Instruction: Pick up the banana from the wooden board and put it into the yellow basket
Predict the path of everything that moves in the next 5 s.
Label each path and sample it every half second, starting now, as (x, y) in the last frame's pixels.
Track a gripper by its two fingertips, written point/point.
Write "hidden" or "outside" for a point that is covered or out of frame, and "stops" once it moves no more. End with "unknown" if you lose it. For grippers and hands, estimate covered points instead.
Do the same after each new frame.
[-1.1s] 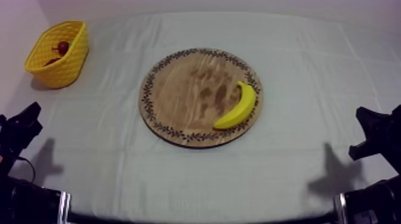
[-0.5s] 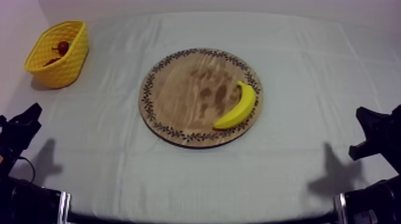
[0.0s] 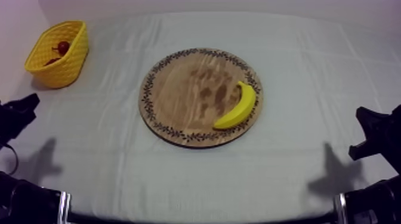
yellow banana: (239, 109) (239, 109) (239, 109) (239, 109) (239, 109) (239, 109) (239, 109) (239, 109) (239, 109) (236, 101) (205, 64)
robot's left gripper: (36, 103)/(36, 103) (39, 56)/(39, 56) (94, 37)/(94, 37) (165, 55)/(165, 55) (188, 60)/(215, 81) (206, 63)/(241, 90) (215, 85)/(244, 111) (218, 99)/(243, 125) (226, 104)/(243, 123) (229, 105)/(238, 114) (200, 59)/(210, 67)

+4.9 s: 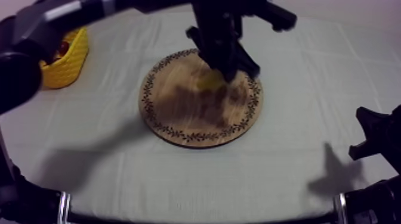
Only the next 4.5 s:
yellow banana: (221, 69) (139, 43) (69, 27) (52, 35) (67, 48) hidden hidden hidden hidden hidden
robot's left gripper: (211, 70)/(221, 78) (136, 33)/(147, 39) (64, 27)/(75, 28) (37, 36)/(47, 35) (21, 35)/(47, 33) (8, 34)/(30, 29) outside/(2, 40) (11, 70)/(12, 70) (32, 110)/(32, 110) (37, 116)/(37, 116)

